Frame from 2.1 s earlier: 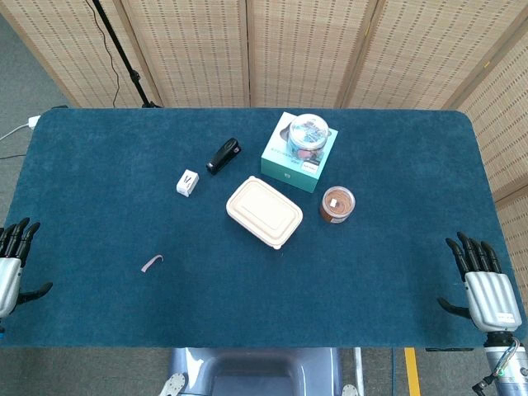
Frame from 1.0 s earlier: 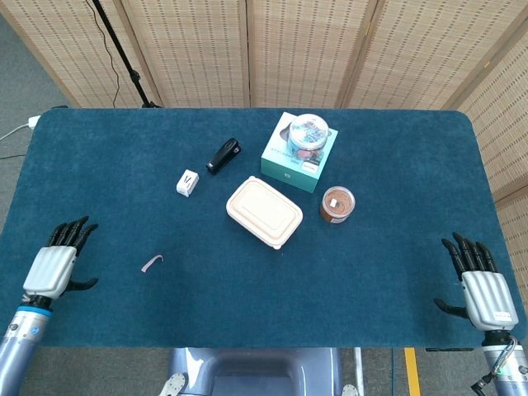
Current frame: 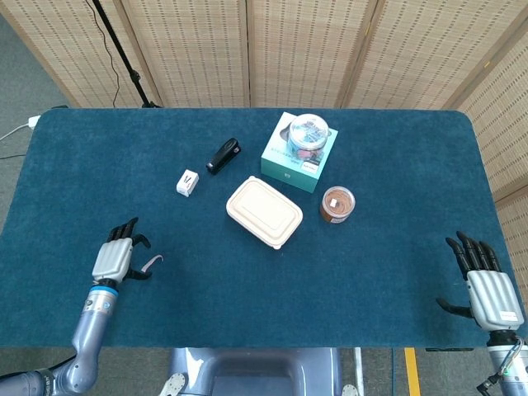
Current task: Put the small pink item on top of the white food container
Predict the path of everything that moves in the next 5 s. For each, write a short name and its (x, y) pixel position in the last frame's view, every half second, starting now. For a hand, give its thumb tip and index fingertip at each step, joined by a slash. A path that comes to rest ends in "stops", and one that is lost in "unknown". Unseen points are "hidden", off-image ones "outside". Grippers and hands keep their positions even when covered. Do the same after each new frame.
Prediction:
pink paper strip: (151, 262) (151, 262) (151, 261) (150, 260) (151, 260) (150, 260) (151, 255) (166, 234) hidden hidden hidden
left robot hand: (150, 274)/(149, 247) (152, 269)/(150, 249) (152, 267)/(151, 250) (153, 265)/(152, 253) (155, 264)/(153, 257) (155, 263)/(153, 257) (154, 258)/(155, 253) (167, 236)/(169, 230) (207, 216)/(212, 209) (242, 207)/(249, 197) (256, 208)/(262, 199)
right robot hand: (437, 299)/(446, 238) (438, 299)/(447, 238) (438, 299)/(448, 238) (437, 299)/(448, 238) (437, 299)/(447, 238) (437, 300)/(448, 238) (437, 300)/(447, 238) (438, 297)/(448, 237) (442, 292)/(454, 233) (447, 289)/(461, 230) (449, 289)/(463, 229)

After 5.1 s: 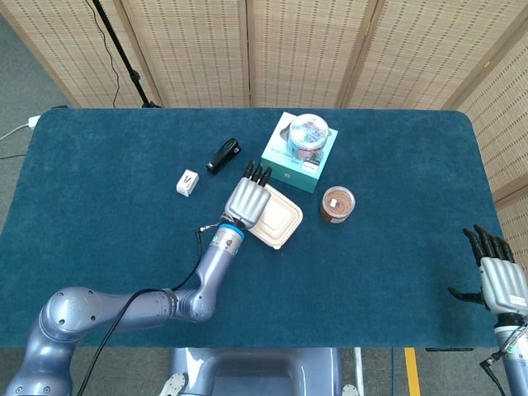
left robot hand: (258, 208)/(264, 200) (268, 207)/(283, 175) (248, 207)/(271, 166) (184, 213)/(203, 156) (116, 230)/(114, 169) (81, 243)/(62, 179) (75, 241)/(52, 177) (77, 241)/(55, 177) stops
right robot hand: (449, 289)/(464, 229) (450, 290)/(465, 230) (450, 288)/(466, 229) (441, 274)/(457, 216) (404, 250)/(411, 193) (343, 248)/(330, 195) (311, 238)/(283, 201) (294, 231)/(271, 206) (282, 227)/(260, 205) stops

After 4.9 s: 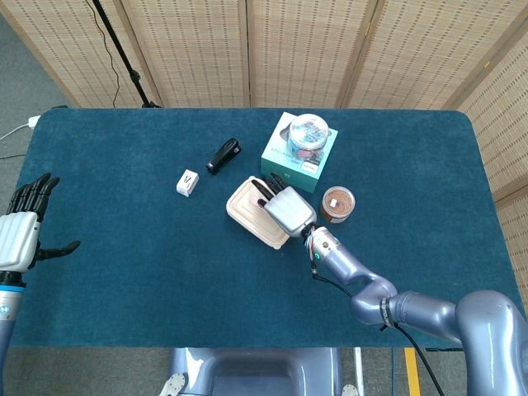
right robot hand: (280, 226)/(259, 204) (283, 227)/(264, 205) (287, 228)/(269, 206) (293, 229)/(276, 207) (295, 227)/(277, 204) (292, 224)/(272, 200) (286, 225)/(267, 203) (284, 228)/(265, 206) (287, 228)/(269, 207) (291, 229)/(275, 208) (291, 229)/(274, 207)

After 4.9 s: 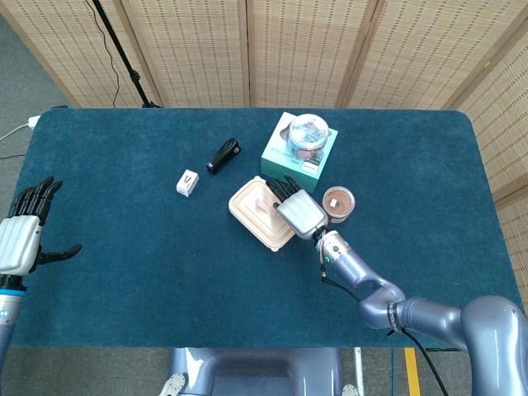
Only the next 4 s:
left robot hand: (81, 246)/(61, 182) (80, 247)/(60, 182) (80, 246)/(60, 182) (79, 246)/(59, 182) (79, 246)/(60, 182) (80, 246)/(61, 183) (80, 249)/(63, 186) (78, 266)/(63, 203) (70, 272)/(52, 212)
right robot hand: (291, 229)/(275, 207) (289, 229)/(272, 207) (286, 229)/(269, 208) (287, 230)/(269, 208) (287, 228)/(270, 206) (290, 227)/(272, 203) (302, 223)/(275, 190) (353, 236)/(342, 181) (412, 263)/(415, 208)

